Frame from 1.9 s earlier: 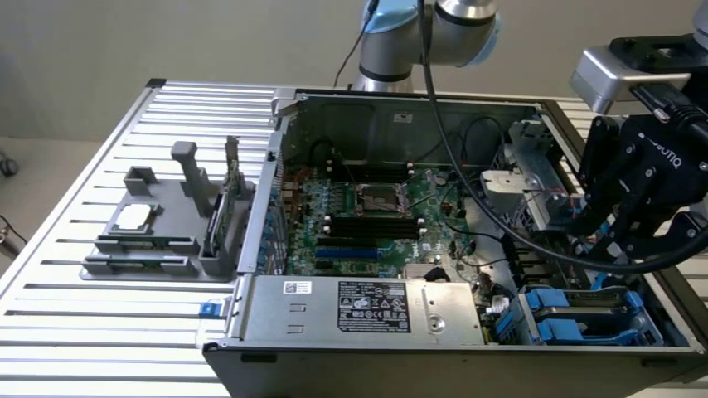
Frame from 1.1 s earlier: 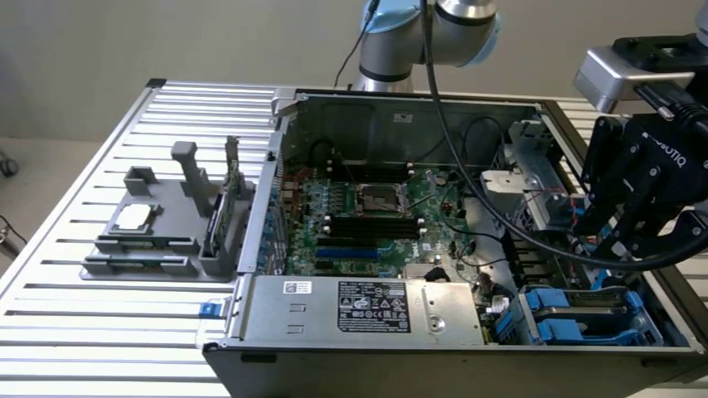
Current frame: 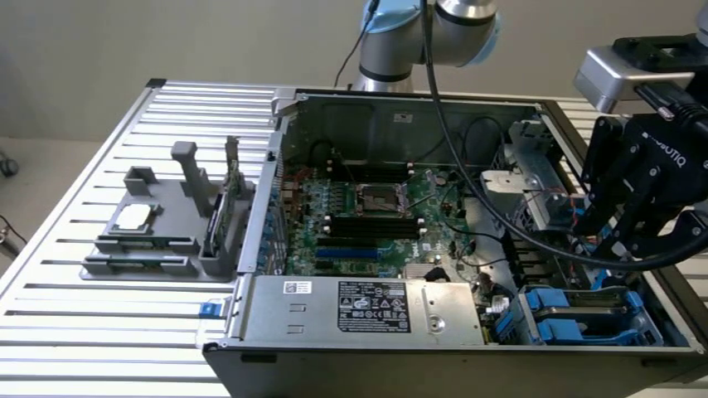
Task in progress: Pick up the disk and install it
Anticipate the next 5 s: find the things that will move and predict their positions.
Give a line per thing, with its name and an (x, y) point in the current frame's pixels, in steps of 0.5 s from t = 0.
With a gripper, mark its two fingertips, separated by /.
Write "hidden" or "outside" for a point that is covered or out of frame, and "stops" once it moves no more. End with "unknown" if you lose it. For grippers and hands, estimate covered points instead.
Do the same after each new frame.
gripper: (578, 242)/(593, 269) (578, 242)/(591, 269) (579, 242)/(589, 268) (579, 242)/(587, 268) (580, 242)/(585, 268) (581, 242)/(583, 267) (582, 242)/(581, 266) (583, 242)/(579, 265) (584, 243)/(578, 264) (587, 243)/(580, 264) (595, 242)/(588, 263)

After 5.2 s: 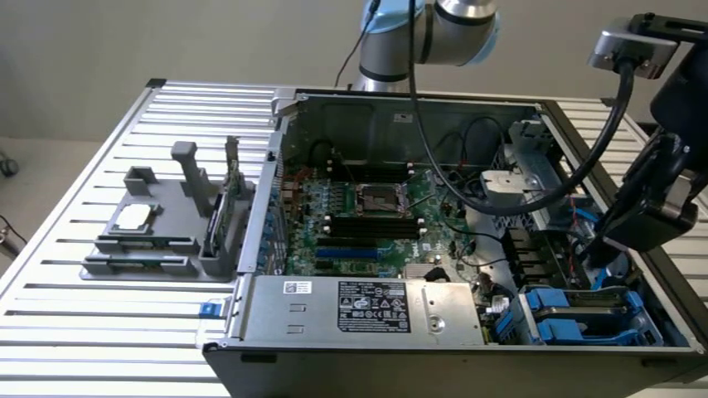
gripper: (597, 242)/(590, 263) (598, 242)/(588, 262) (598, 243)/(586, 261) (599, 243)/(584, 260) (599, 244)/(582, 258) (600, 244)/(580, 257) (600, 244)/(579, 255) (601, 245)/(577, 253) (601, 245)/(576, 252) stops

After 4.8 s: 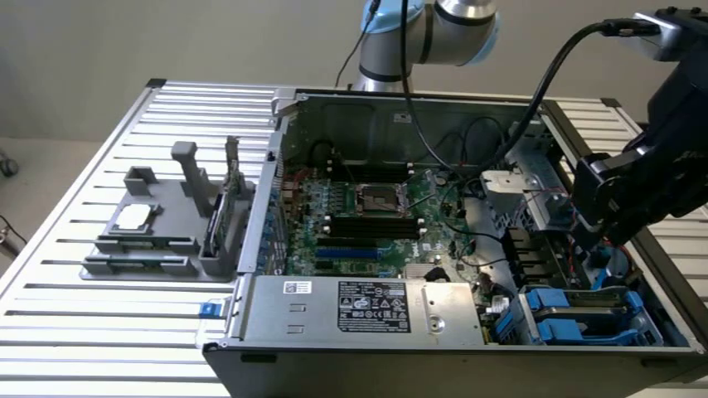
gripper: (602, 246)/(574, 249) (602, 246)/(573, 248) (602, 247)/(572, 246) (603, 247)/(572, 244) (603, 248)/(572, 243) (604, 248)/(572, 242) (607, 248)/(575, 241) (614, 247)/(581, 240) (626, 249)/(594, 242) stops

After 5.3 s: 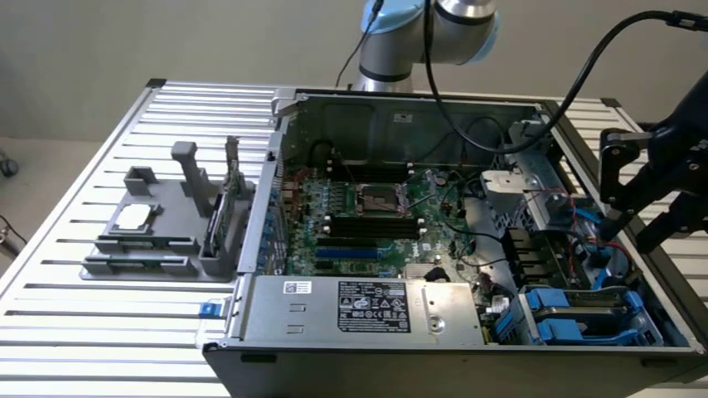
gripper: (631, 252)/(597, 241) (626, 252)/(602, 243) (625, 253)/(602, 243) (632, 254)/(608, 244) (642, 257)/(618, 246) (647, 268)/(623, 257) (647, 276)/(623, 264) (641, 281)/(617, 268) (635, 285)/(613, 271) (631, 288)/(610, 273) (628, 291)/(607, 275)

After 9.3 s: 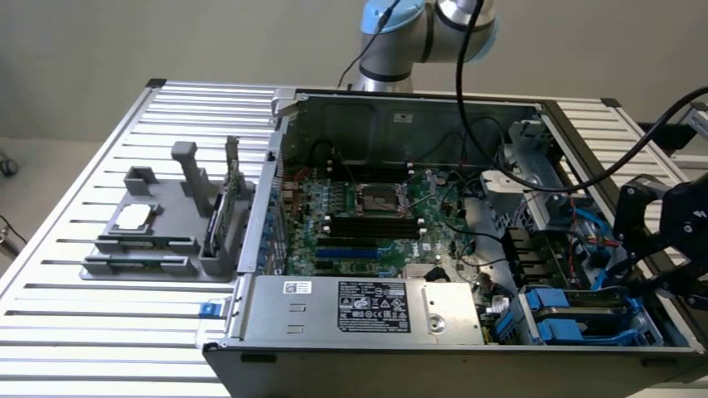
blue cable with black connector: (606, 265) (606, 265) (606, 264) (605, 264) (605, 263) (604, 261) (603, 260) (601, 258) (601, 256) stops
gripper: (624, 294)/(607, 276) (623, 293)/(606, 276) (621, 292)/(604, 275) (619, 292)/(603, 275) (616, 289)/(604, 276) (614, 287)/(605, 278) (612, 285)/(607, 280) (609, 284)/(604, 279) (609, 281)/(604, 275) (609, 276)/(604, 271) (602, 275)/(598, 270)

